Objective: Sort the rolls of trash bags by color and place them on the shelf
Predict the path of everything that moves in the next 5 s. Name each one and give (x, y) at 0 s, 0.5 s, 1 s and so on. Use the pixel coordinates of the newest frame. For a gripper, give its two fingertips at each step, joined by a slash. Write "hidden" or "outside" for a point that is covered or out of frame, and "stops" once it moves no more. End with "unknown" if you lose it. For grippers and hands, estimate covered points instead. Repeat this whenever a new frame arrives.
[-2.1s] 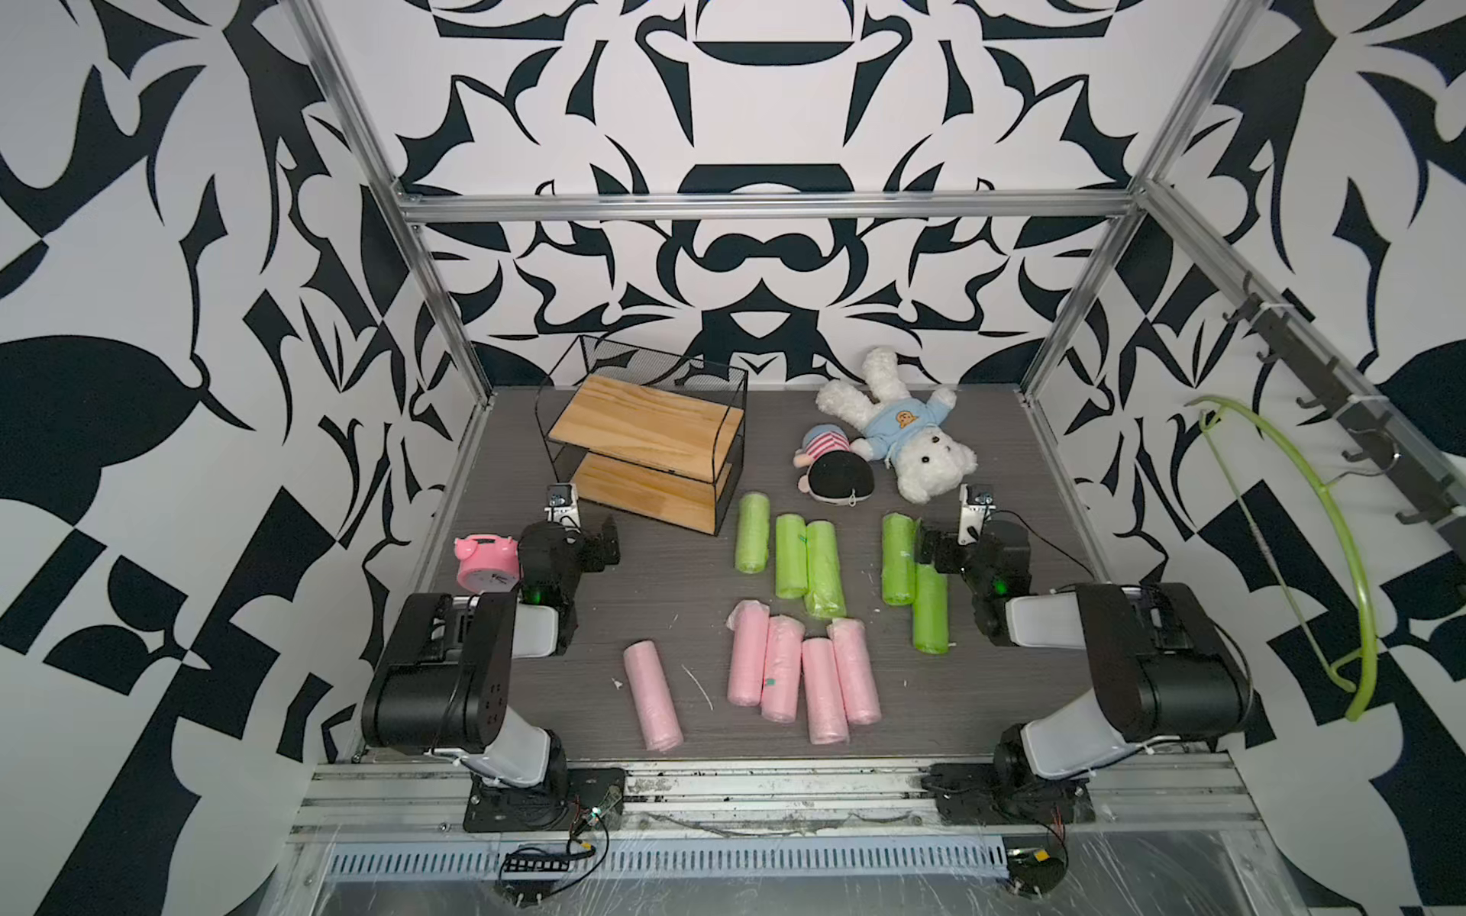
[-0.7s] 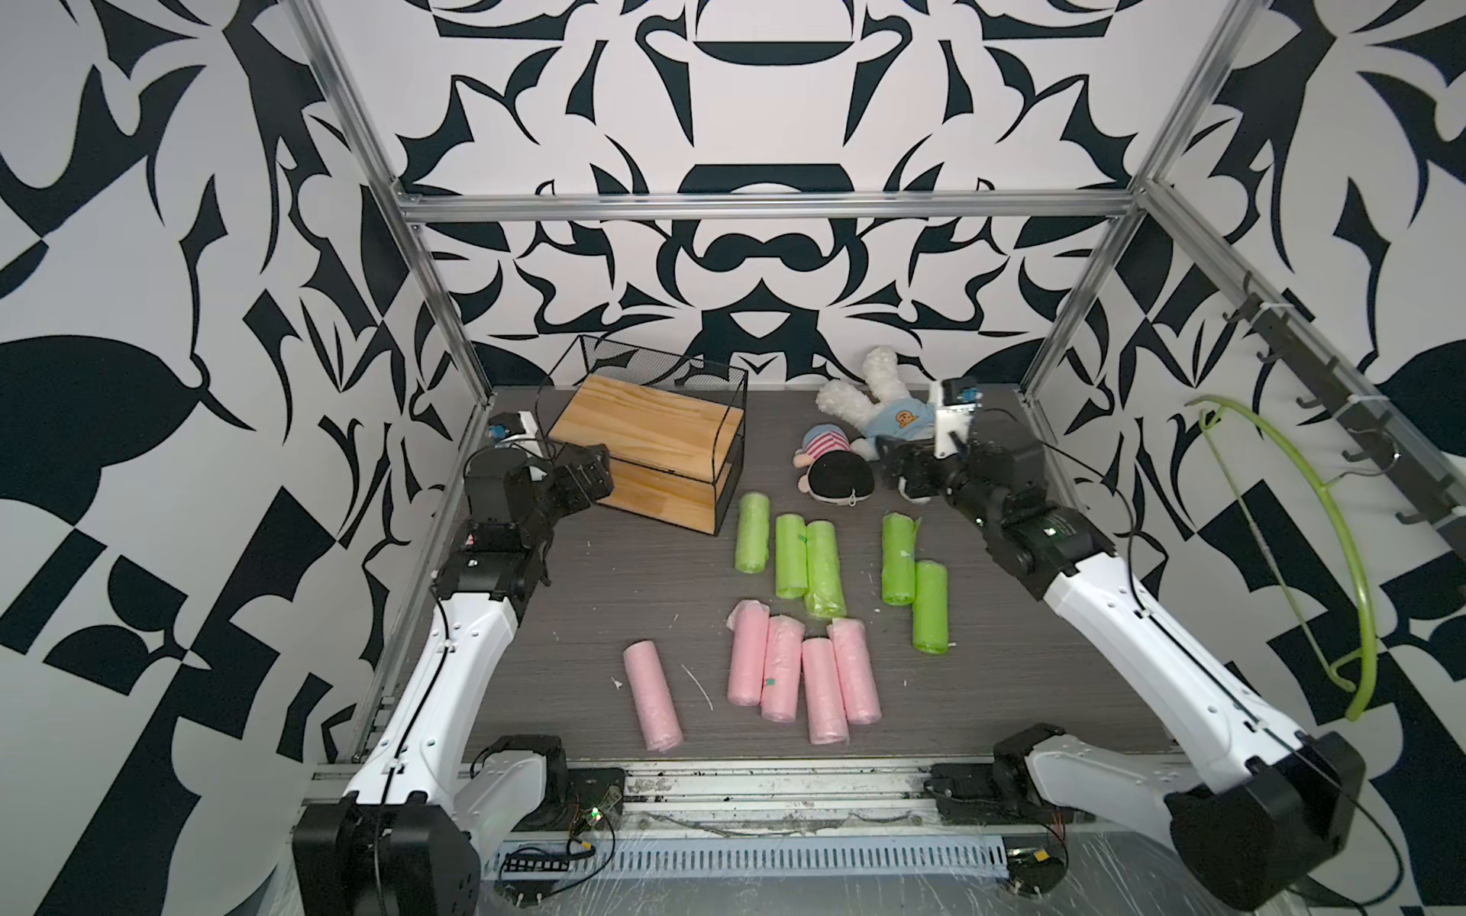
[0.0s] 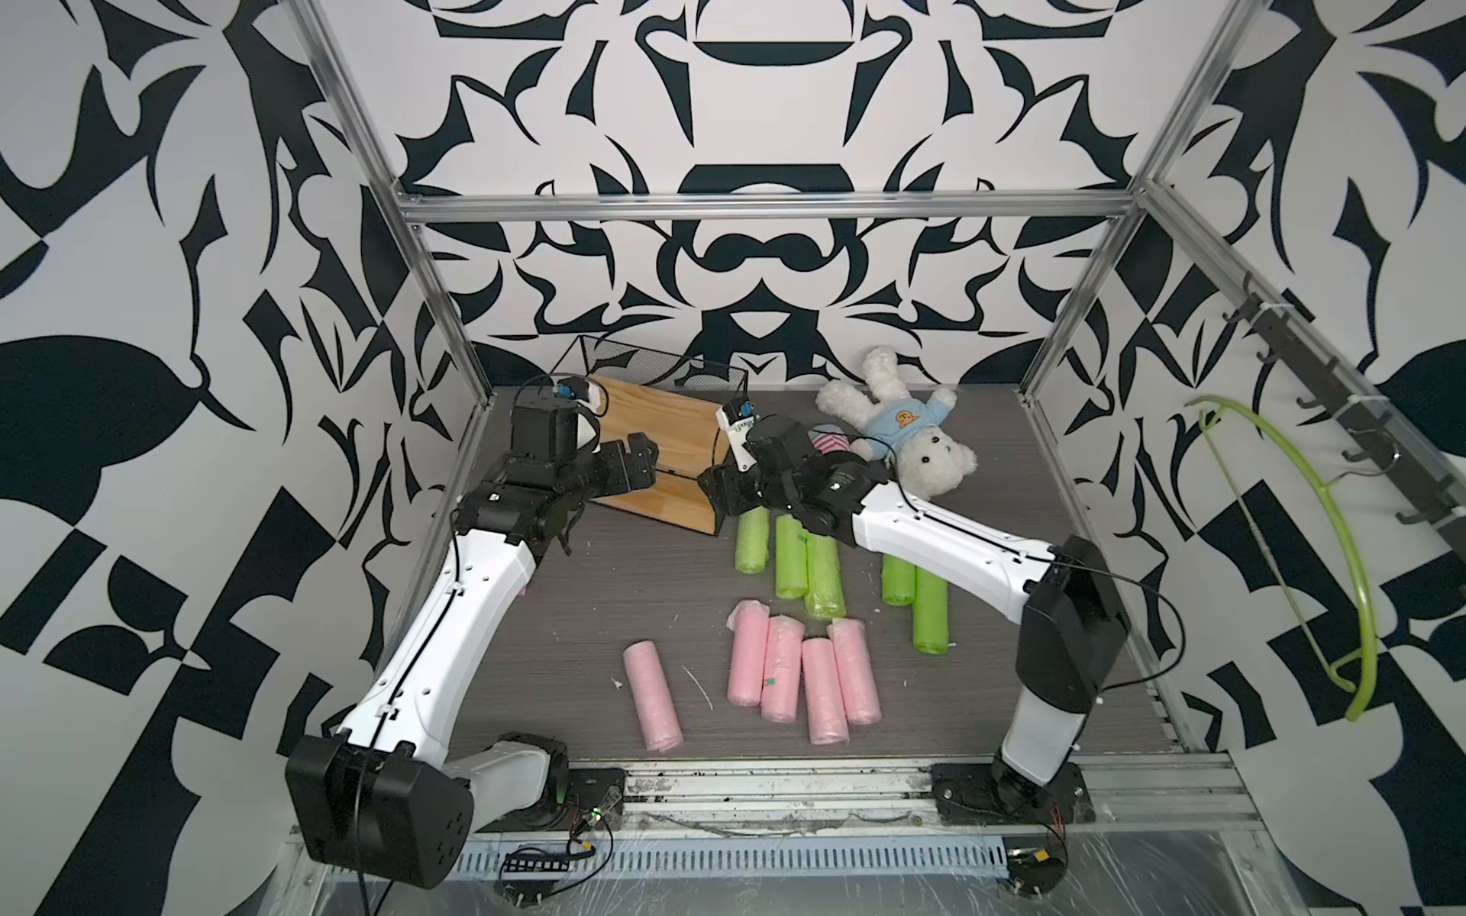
two-tier wooden shelf: (648, 442) (665, 434) (683, 426) stops
green trash bag roll: (751, 534) (753, 531) (756, 529) (759, 526) (761, 524) (763, 522) (763, 522) (762, 522) (753, 512) (715, 457) (650, 405)
robot's left gripper: (601, 459)/(658, 450) (591, 467)/(649, 458) (606, 479)/(660, 471) (687, 551)/(736, 559) (728, 554)/(771, 575) (741, 541)/(771, 559) (737, 531)/(777, 555) (751, 529)/(774, 544) (740, 532)/(760, 543) (687, 471)/(711, 480) (641, 425)/(666, 430)
robot's right gripper: (696, 479)/(732, 465) (712, 432)/(735, 425) (763, 392)/(785, 388) (802, 415)/(846, 402) (819, 528)/(870, 511) (799, 540)/(846, 523) (802, 545)/(848, 529) (804, 543)/(851, 527) (812, 532)/(861, 516) (789, 502)/(832, 471) (777, 507)/(819, 476)

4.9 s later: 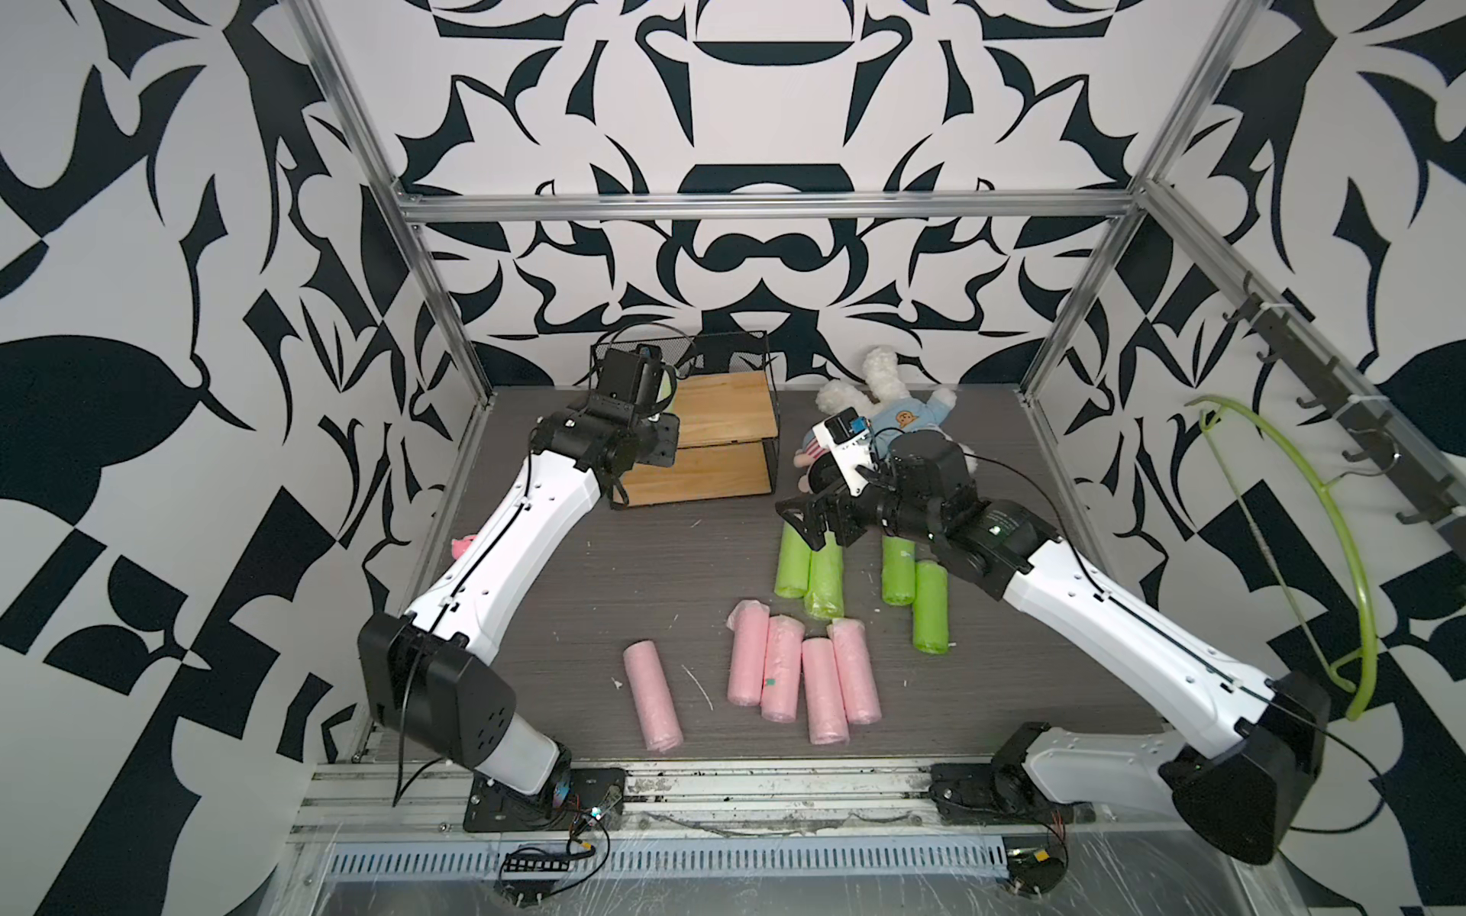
green trash bag roll: (650, 405) hidden hidden hidden hidden hidden (621, 410) stops
robot's left gripper: (640, 429)/(666, 433) (629, 409)/(653, 414) (616, 418)/(641, 426) (605, 422)/(634, 431) (598, 419)/(636, 430) (607, 412)/(651, 419) (673, 475)/(713, 476) (759, 569)/(797, 576) (776, 567)/(814, 575) stops
robot's right gripper: (777, 508)/(819, 476) (778, 508)/(821, 477) (778, 512)/(821, 482) (777, 515)/(819, 486) (780, 525)/(823, 496) (794, 528)/(842, 503) (822, 540)/(863, 529) (833, 536)/(875, 527) (842, 529)/(885, 520) (848, 528)/(893, 519) (851, 537)/(896, 527)

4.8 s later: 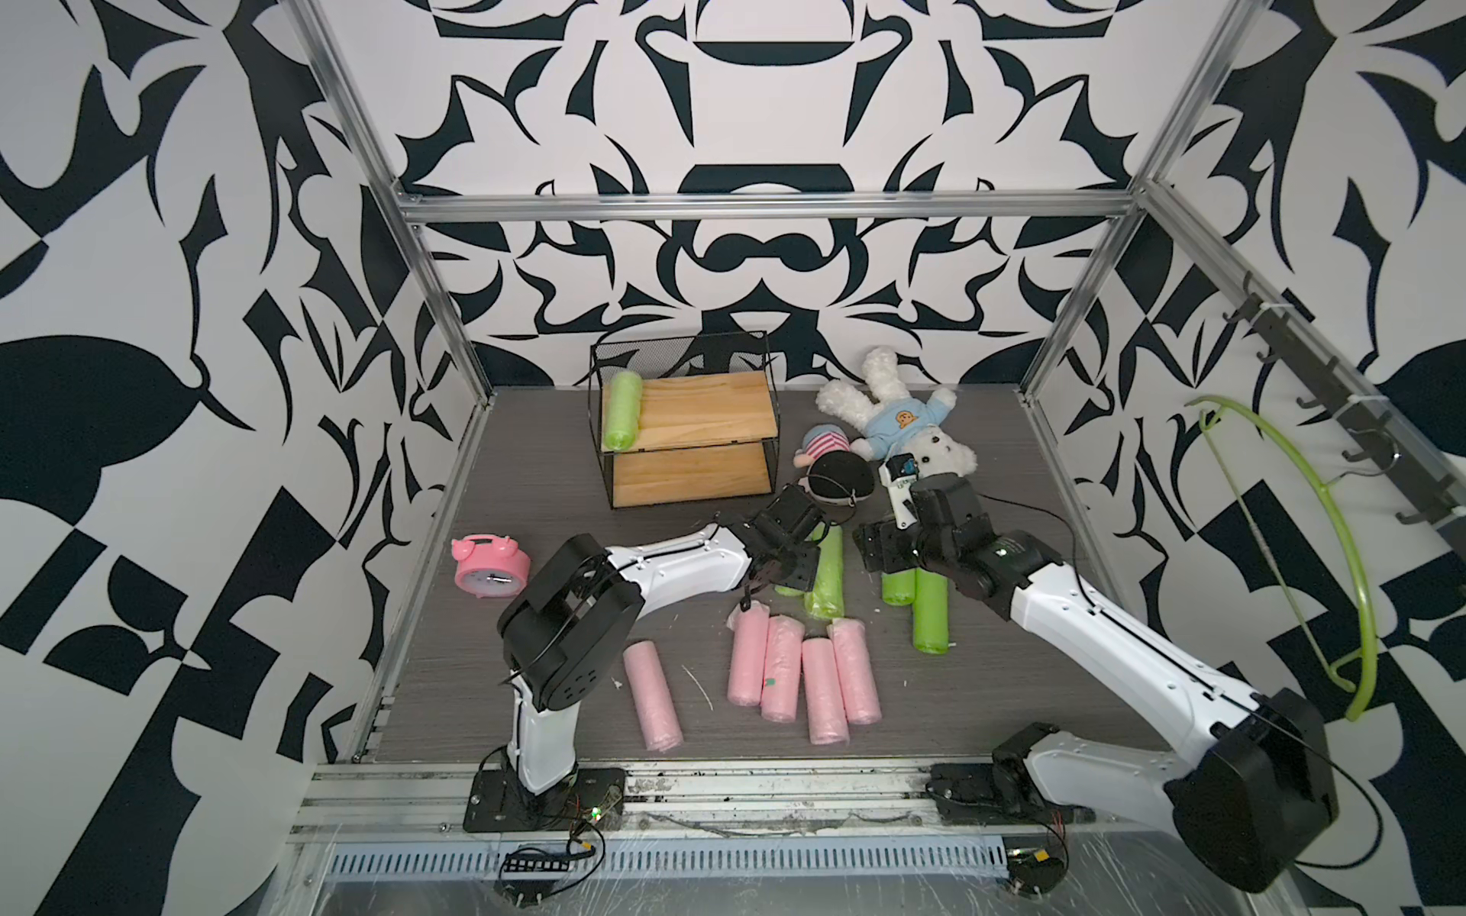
green trash bag roll: (793, 556) (793, 555) (791, 546) (771, 502) hidden hidden hidden hidden hidden hidden hidden
robot's left gripper: (779, 562)/(812, 570) (775, 561)/(811, 570) (777, 561)/(799, 567) (761, 527)/(782, 536) (677, 446)/(699, 449) (673, 426)/(695, 429) (673, 419)/(695, 423) (665, 414)/(688, 420) (648, 420)/(671, 427) stops
robot's right gripper: (851, 535)/(895, 525) (850, 538)/(895, 528) (851, 538)/(895, 529) (855, 527)/(901, 517) (831, 517)/(874, 500) (787, 518)/(826, 495) stops

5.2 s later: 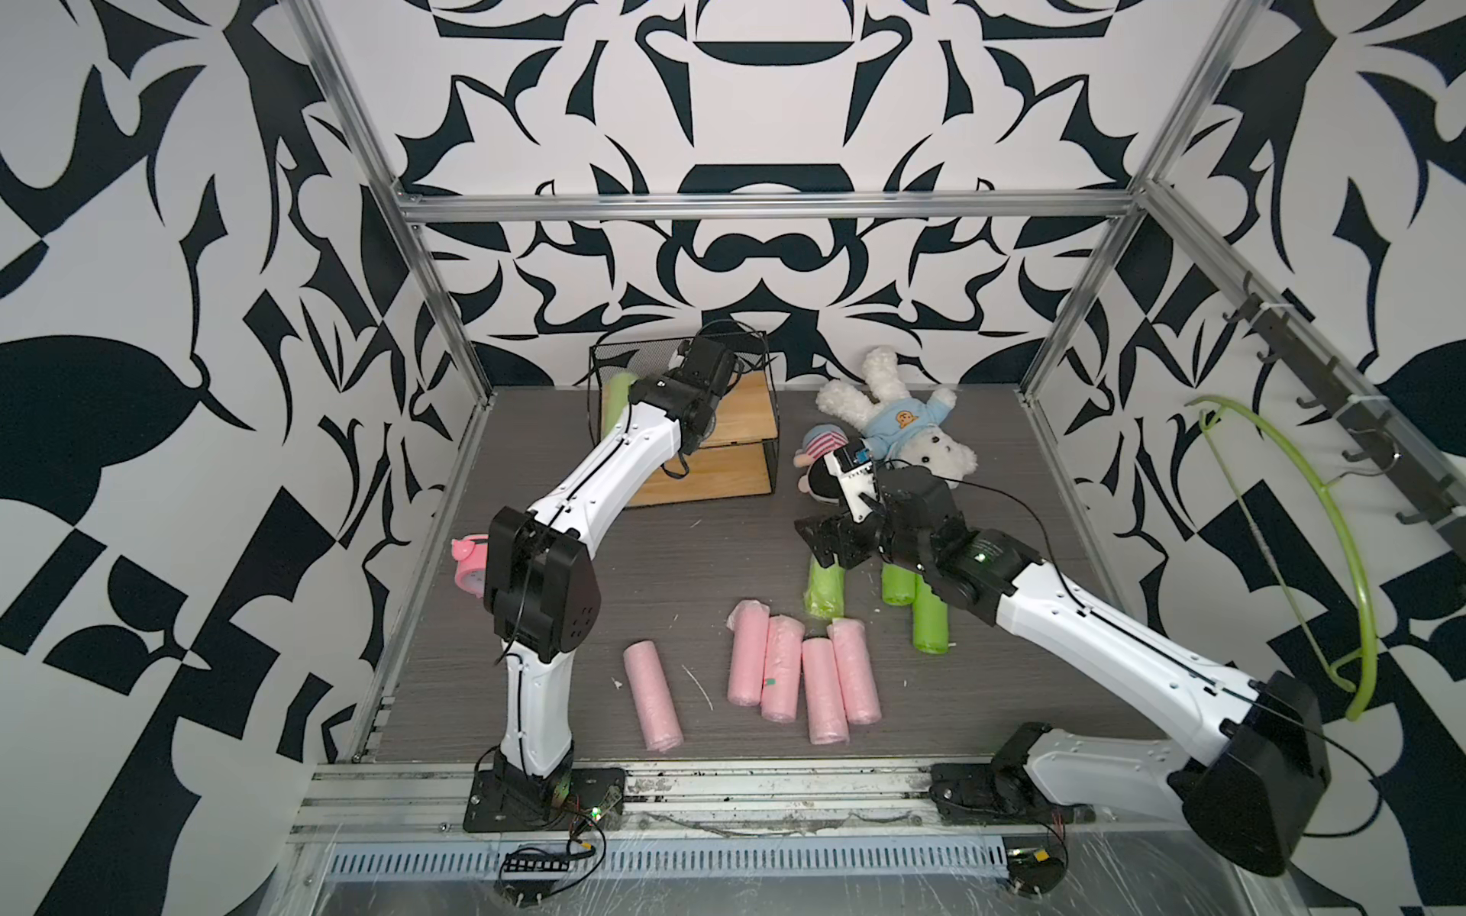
green trash bag roll: (825, 570) (825, 570) (825, 570) (825, 570) (823, 562) (819, 541) (807, 515) (765, 470) (724, 425) (687, 401) (687, 412)
robot's left gripper: (636, 411)/(673, 423) (645, 409)/(690, 418) (695, 471)/(740, 478) (707, 531)/(751, 537) (714, 541)/(757, 549) (714, 541)/(756, 549) (682, 531)/(728, 538) (618, 490)/(671, 492) (601, 482)/(656, 484) stops
robot's right gripper: (794, 526)/(835, 504) (812, 547)/(857, 530) (814, 550)/(858, 542) (815, 560)/(857, 560) (807, 568)/(848, 570) (801, 553)/(825, 555) (789, 514)/(810, 513) (717, 444)/(739, 438) (690, 406)/(711, 404) (666, 396)/(690, 399) (667, 390)/(698, 395)

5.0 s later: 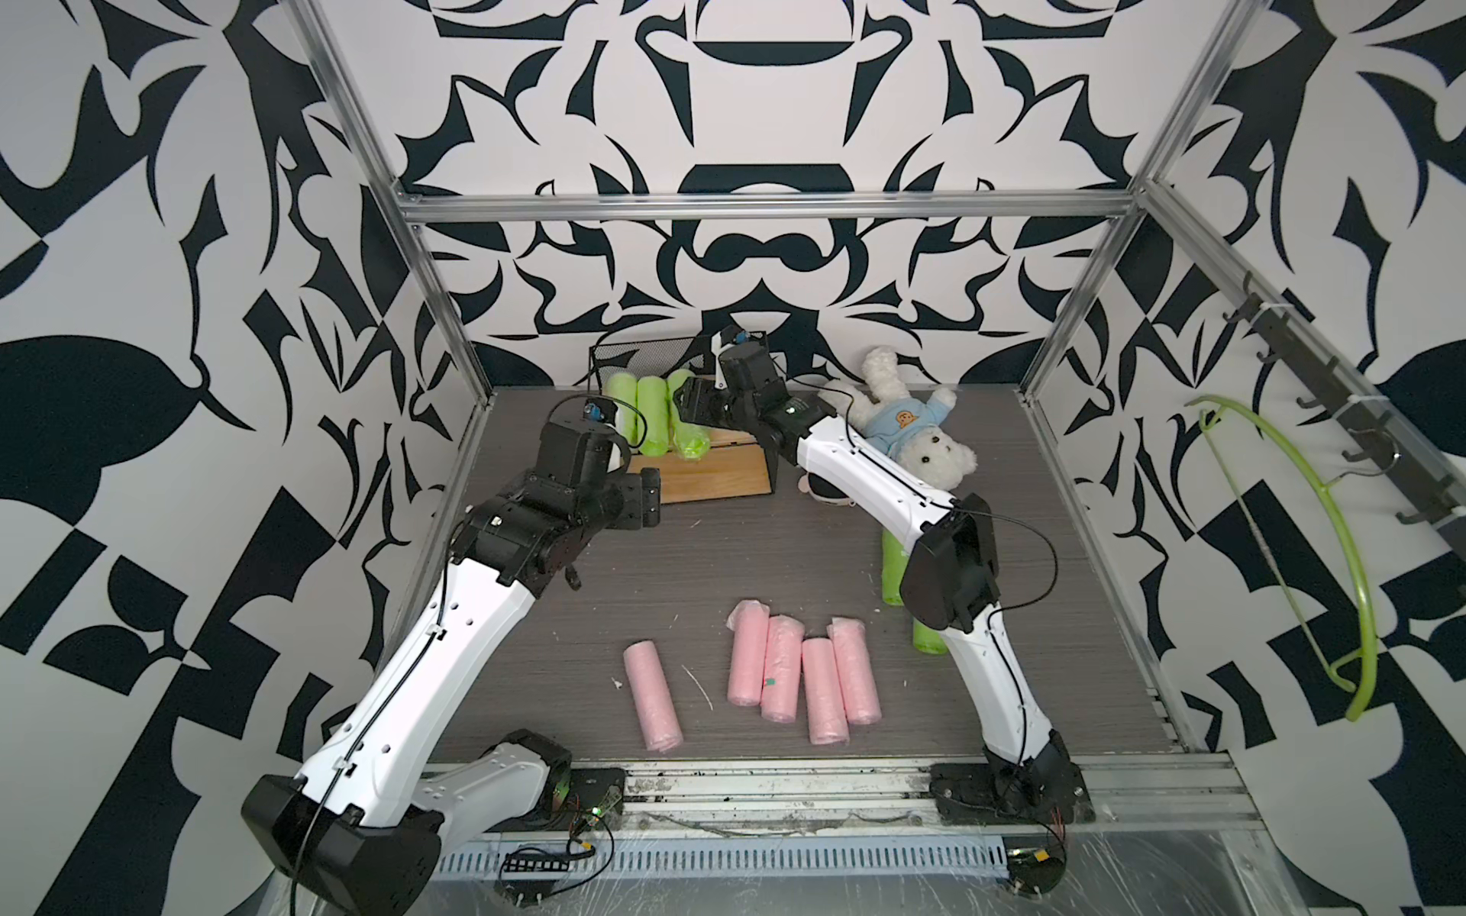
green trash bag roll: (898, 559) (898, 559) (898, 559) (898, 559) (898, 559) (894, 555) (897, 507) (823, 444) (773, 412) (751, 401) (735, 396)
robot's left gripper: (604, 481)/(659, 484) (640, 489)/(685, 490) (712, 518)/(752, 527) (763, 556)/(801, 570) (763, 558)/(802, 571) (758, 557)/(798, 570) (734, 540)/(778, 556) (665, 485)/(714, 494) (644, 484)/(694, 493) stops
robot's right gripper: (667, 390)/(698, 395) (688, 378)/(726, 379) (825, 477)/(867, 473) (889, 562)/(931, 562) (874, 566)/(910, 566) (873, 560)/(900, 560) (892, 525)/(918, 527) (804, 447)/(829, 444) (741, 418)/(764, 416) (723, 391)/(747, 390) (720, 406)/(744, 404)

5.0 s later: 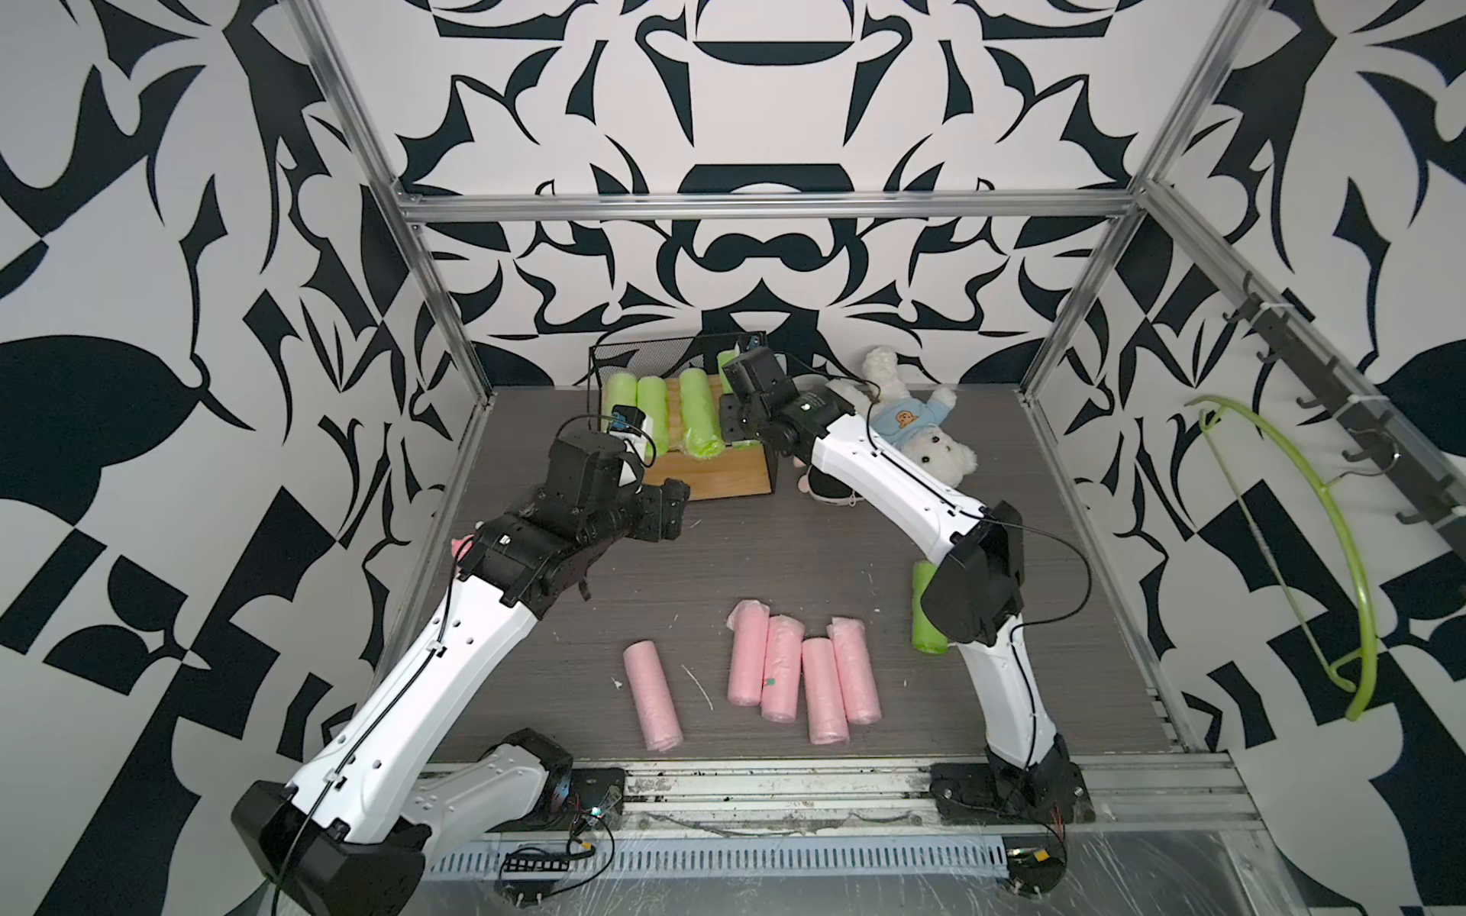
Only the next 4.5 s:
green trash bag roll: (930, 607) (930, 607) (930, 607) (930, 607) (930, 607) (930, 607) (930, 607) (930, 607) (927, 607) (909, 577)
robot's left gripper: (637, 483)/(689, 492) (635, 482)/(687, 491) (636, 482)/(688, 491) (642, 484)/(692, 492) (685, 511)/(727, 519) (729, 536)/(768, 552) stops
robot's right gripper: (720, 406)/(744, 404) (702, 406)/(728, 405) (694, 400)/(726, 400) (706, 382)/(742, 381) (766, 404)/(806, 396) (866, 513)/(911, 506) (899, 570)/(951, 568) (899, 600)/(947, 607) (896, 605)/(935, 611) (902, 584)/(929, 589)

